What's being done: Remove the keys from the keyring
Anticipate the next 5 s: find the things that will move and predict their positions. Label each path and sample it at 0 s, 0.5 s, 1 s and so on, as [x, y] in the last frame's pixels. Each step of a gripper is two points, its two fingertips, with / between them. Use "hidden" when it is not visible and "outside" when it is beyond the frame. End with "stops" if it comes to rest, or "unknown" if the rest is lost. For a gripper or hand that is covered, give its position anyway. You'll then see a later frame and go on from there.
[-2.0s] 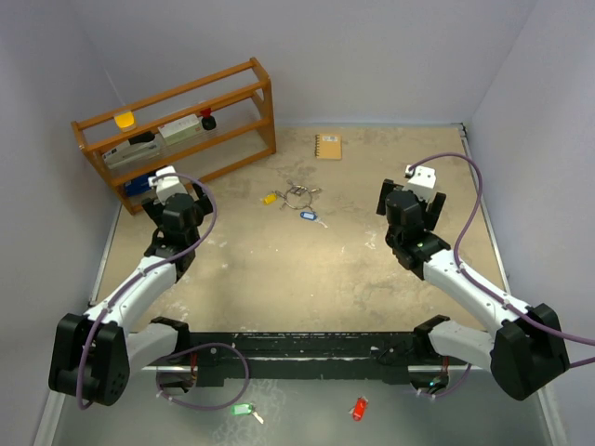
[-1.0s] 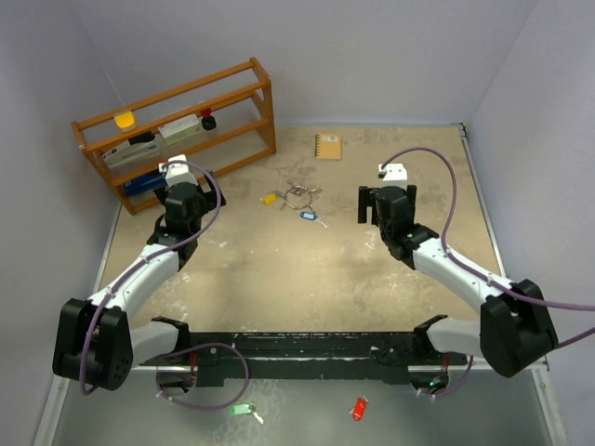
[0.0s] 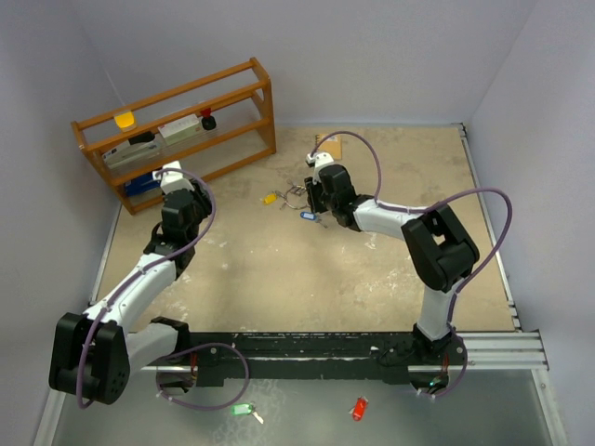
large metal keyring: [297, 197] [297, 197] [298, 197] [309, 194] [311, 178] [302, 179] [300, 179] [311, 181] [308, 180] [300, 181] [299, 186]
key with yellow tag: [270, 198] [270, 198] [270, 198] [285, 201] [294, 193] [311, 203] hidden [300, 203] [323, 204] [289, 218] [281, 219]
key with blue tag: [311, 217] [311, 217] [311, 217] hidden [315, 181] [308, 187] [313, 188] [319, 192] [317, 193] [315, 195] [313, 197]
robot's left gripper: [193, 196]/[205, 192] [193, 196]/[205, 192] [193, 196]/[205, 191] [193, 195]/[205, 191] [224, 176]/[235, 175] [257, 160]/[274, 167] [280, 174]/[301, 187] [273, 171]/[293, 181] [292, 178]/[304, 189] [291, 179]/[302, 187] [286, 175]/[301, 185]
robot's right gripper: [309, 200]/[316, 197] [308, 203]/[313, 201] [309, 208]/[313, 206] [316, 206]/[316, 206] [318, 160]/[318, 160] [311, 171]/[311, 171] [312, 172]/[312, 172] [316, 172]/[316, 172] [314, 174]/[314, 174] [311, 176]/[311, 176] [310, 177]/[310, 177]

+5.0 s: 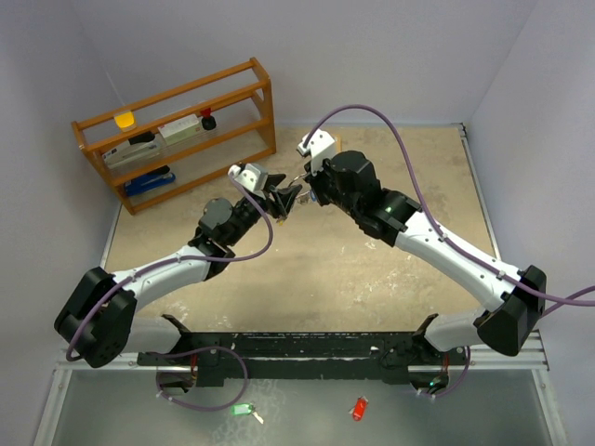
large metal keyring: [299, 186] [299, 187] [297, 187] [286, 171] [287, 170] [293, 175] [295, 175] [296, 173] [295, 172] [292, 169] [289, 185]
key with yellow tag: [281, 219] hidden [296, 218] [284, 193] [282, 204] [284, 211] [287, 213] [285, 210] [284, 208] [283, 207] [281, 213]
key with blue tag: [313, 197] [311, 197] [305, 194] hidden [294, 192] [309, 199] hidden hidden hidden hidden [311, 181]
robot's left gripper: [286, 175]/[300, 185] [294, 180]/[303, 187] [298, 182]/[300, 183] [279, 171]/[281, 172] [285, 164]/[286, 166] [292, 172]/[293, 174] [293, 172]/[294, 173] [293, 170]/[294, 171] [292, 169]/[294, 171] [289, 165]/[291, 167] [276, 167]/[282, 172]
robot's right gripper: [310, 177]/[310, 177] [307, 179]/[307, 179] [306, 180]/[306, 180] [303, 189]/[312, 182] [297, 205]/[313, 192] [293, 199]/[309, 185] [291, 194]/[307, 179] [291, 193]/[304, 181] [293, 191]/[301, 184] [298, 187]/[298, 187] [318, 174]/[318, 174]

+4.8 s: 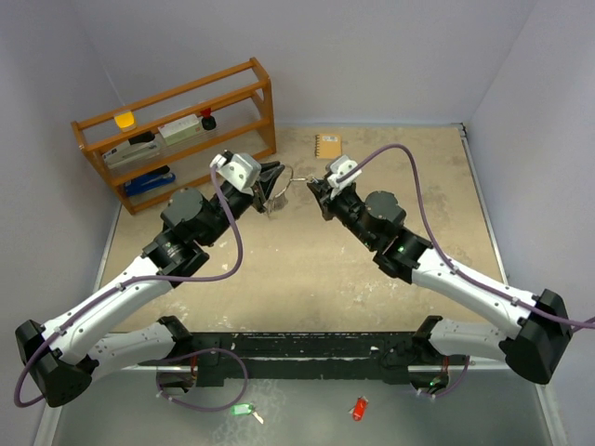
large metal keyring: [281, 182] [304, 191] [303, 202] [308, 197] [305, 194] [305, 195] [308, 199] stops
key with yellow tag: [271, 212] [303, 217] [311, 221] [318, 217] hidden hidden [323, 223] hidden [300, 221] [316, 220] [327, 222]
robot's left gripper: [280, 162]/[284, 165] [275, 169]/[288, 178] [281, 165]/[296, 177] [284, 173]/[304, 194] [291, 171]/[313, 195] [292, 169]/[316, 193] [298, 170]/[318, 190] [305, 170]/[320, 186] [308, 172]/[321, 185] [315, 177]/[323, 187] [316, 178]/[324, 187]
robot's right gripper: [309, 181]/[309, 181] [325, 168]/[325, 168] [319, 180]/[319, 180] [326, 172]/[326, 172] [324, 172]/[324, 172] [322, 174]/[322, 174] stops

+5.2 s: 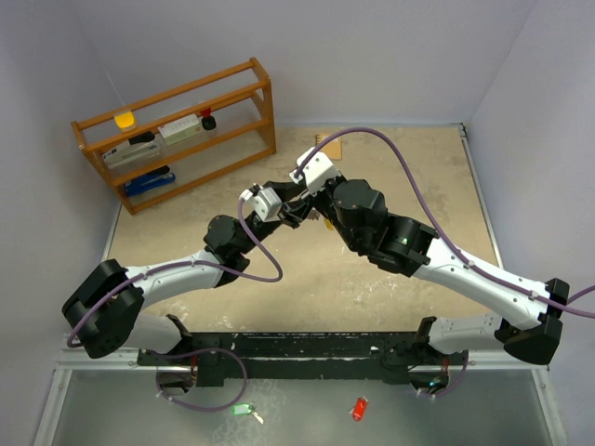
key with yellow tag: [328, 223] [313, 219] [314, 219] [317, 223] [314, 221] [313, 220] [312, 219] [318, 224] [326, 231] [315, 226] [324, 231]
robot's left gripper: [317, 179]/[324, 187] [318, 180]/[323, 186] [315, 176]/[322, 184] [314, 175]/[322, 183] [318, 176]/[325, 184] [317, 175]/[323, 183] [316, 175]/[321, 180] [314, 172]/[323, 182] [326, 183]/[333, 197] [326, 184]/[333, 195] [321, 180]/[329, 193]

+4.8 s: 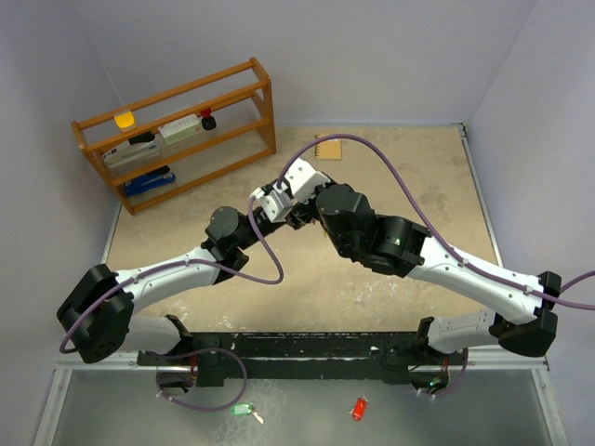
large metal keyring: [305, 207] [303, 208] [302, 208] [300, 208] [297, 208] [294, 207] [291, 208] [286, 211] [285, 218] [286, 224] [288, 231]
key with yellow tag: [325, 231] [322, 230] [318, 228] [315, 226] [311, 224] [308, 222] [304, 224] [297, 228] [291, 235] [289, 239] [291, 246]
robot's left gripper: [323, 181]/[331, 193] [318, 180]/[326, 192] [316, 178]/[324, 190] [312, 179]/[320, 189] [312, 177]/[318, 184] [312, 180]/[314, 182] [308, 182]/[310, 184] [304, 184]/[306, 187] [303, 201]/[304, 204] [304, 213]/[305, 216] [306, 222]/[307, 226]
robot's right gripper: [321, 181]/[321, 181] [320, 181]/[320, 181] [319, 181]/[319, 181] [319, 181]/[319, 181] [319, 180]/[319, 180] [318, 180]/[318, 180] [318, 178]/[318, 178] [313, 170]/[313, 170] [309, 186]/[309, 186] [309, 195]/[309, 195] [310, 204]/[310, 204]

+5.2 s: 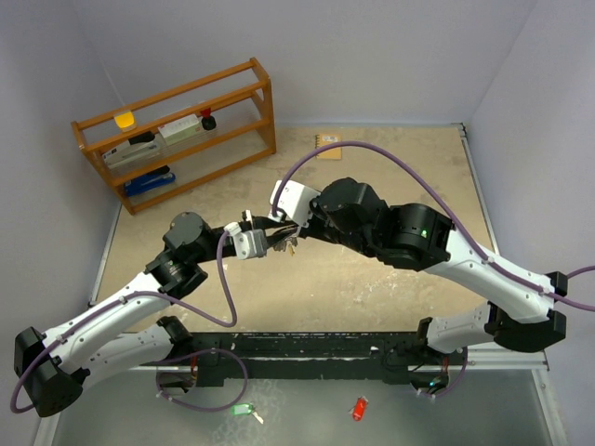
large metal keyring: [289, 233] [295, 248] [296, 248] [292, 239] [283, 235] [274, 240] [269, 238] [262, 223] [265, 221] [264, 226] [265, 229]
key with yellow tag: [292, 249] [294, 263] [292, 264] [295, 252] [289, 250] [280, 259] [273, 256] [264, 245] [267, 239] [260, 247] [265, 250]
robot's left gripper: [307, 227]/[308, 230] [309, 241]/[309, 244] [309, 244]/[309, 247] [308, 231]/[308, 234] [291, 222]/[292, 225] [286, 229]/[287, 232] [274, 225]/[275, 228] [268, 212]/[270, 215] [276, 207]/[278, 210] stops
robot's right gripper: [310, 208]/[310, 208] [308, 223]/[308, 223] [302, 231]/[302, 231] [296, 225]/[296, 225] [279, 216]/[279, 216] [274, 223]/[274, 223] [266, 219]/[266, 219] [260, 209]/[260, 209] [270, 204]/[270, 203] [277, 209]/[282, 199] [283, 209]/[293, 192]

